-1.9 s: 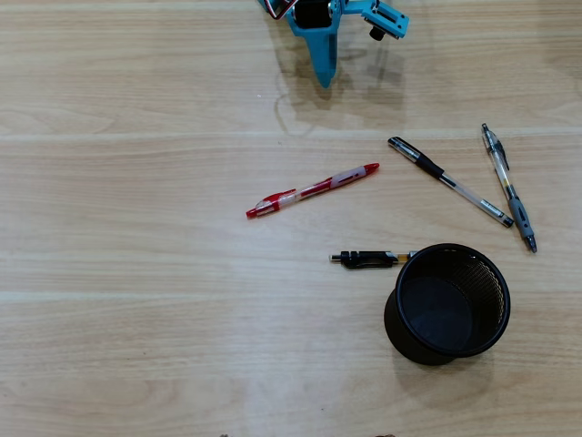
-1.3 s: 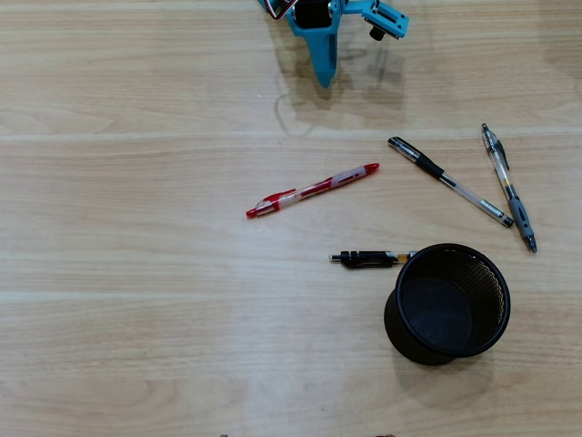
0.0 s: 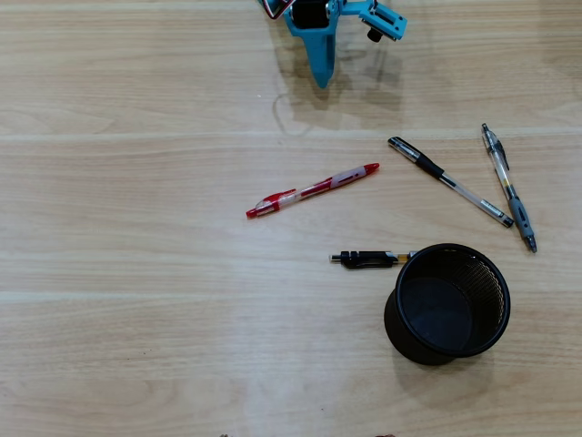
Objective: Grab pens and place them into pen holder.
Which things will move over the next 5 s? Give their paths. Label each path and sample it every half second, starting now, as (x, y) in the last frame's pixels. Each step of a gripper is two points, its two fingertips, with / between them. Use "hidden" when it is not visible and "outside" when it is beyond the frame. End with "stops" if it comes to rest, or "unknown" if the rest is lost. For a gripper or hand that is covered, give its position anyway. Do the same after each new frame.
red pen: (313, 190) (313, 190) (313, 190) (313, 190) (313, 190) (310, 175) (372, 150) (467, 166) (461, 260) (469, 325) (429, 321)
gripper: (327, 78)/(325, 83) (322, 75)/(317, 81) (323, 107)/(331, 133) (326, 137)/(338, 164) (328, 161)/(341, 189) (326, 164)/(328, 169) (355, 154)/(356, 158) (551, 193)/(543, 195) (513, 273)/(506, 276) (504, 268)/(479, 273) (438, 118)/(429, 129)

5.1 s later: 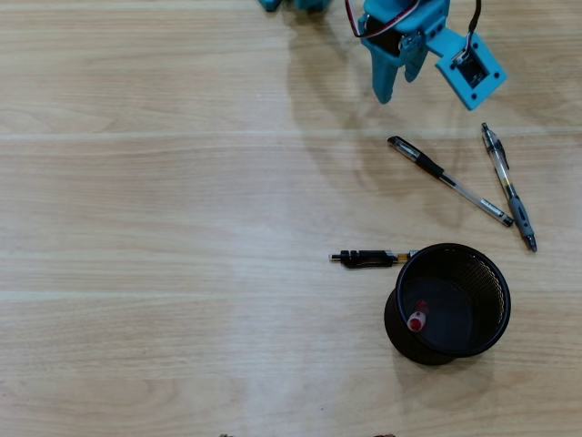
red pen: (418, 318) (422, 321) (438, 332) (446, 336) (447, 335) (441, 333) stops
clear pen with black cap: (450, 182) (450, 182) (452, 174) (464, 202) (484, 252) (469, 308) (460, 321) stops
gray grip pen: (509, 188) (509, 188) (517, 180) (520, 177) (520, 177) (520, 177) (520, 177) (536, 176) (557, 176) (577, 175) (532, 235)
gripper: (412, 89)/(399, 103) (450, 154)/(434, 173) (451, 172)/(448, 175) (534, 171)/(531, 174) (477, 249)/(471, 251) (497, 272)/(472, 279) outside (540, 151)/(516, 168) (515, 171)/(511, 173) outside (469, 226)/(460, 228)

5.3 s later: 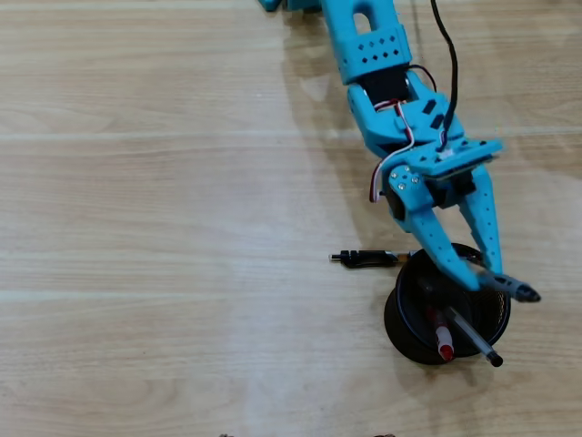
gray grip pen: (496, 280) (481, 304) (474, 315) stops
black retractable pen: (401, 258) (401, 258) (401, 258) (401, 258) (401, 258) (401, 257) (401, 256) (403, 226) (404, 197) (486, 177) (566, 240)
gripper: (484, 281)/(476, 283) (491, 294)/(467, 301) (482, 207)/(477, 207) (362, 149)/(359, 163) (374, 215)/(374, 230) (369, 245)/(369, 257) (377, 251)/(378, 263) (369, 211)/(370, 220) (374, 194)/(374, 199) (443, 173)/(440, 178) (556, 272)/(547, 275)

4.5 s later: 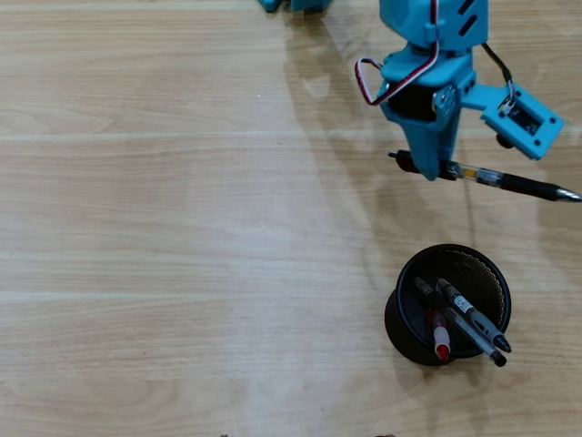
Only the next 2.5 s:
black retractable pen: (486, 177) (566, 240) (492, 274) (450, 317) stops
gripper: (443, 173)/(440, 178) (556, 272)/(547, 275) (479, 301)/(471, 304) (483, 290)/(473, 293) (369, 119)/(366, 122) (319, 80)/(314, 88)

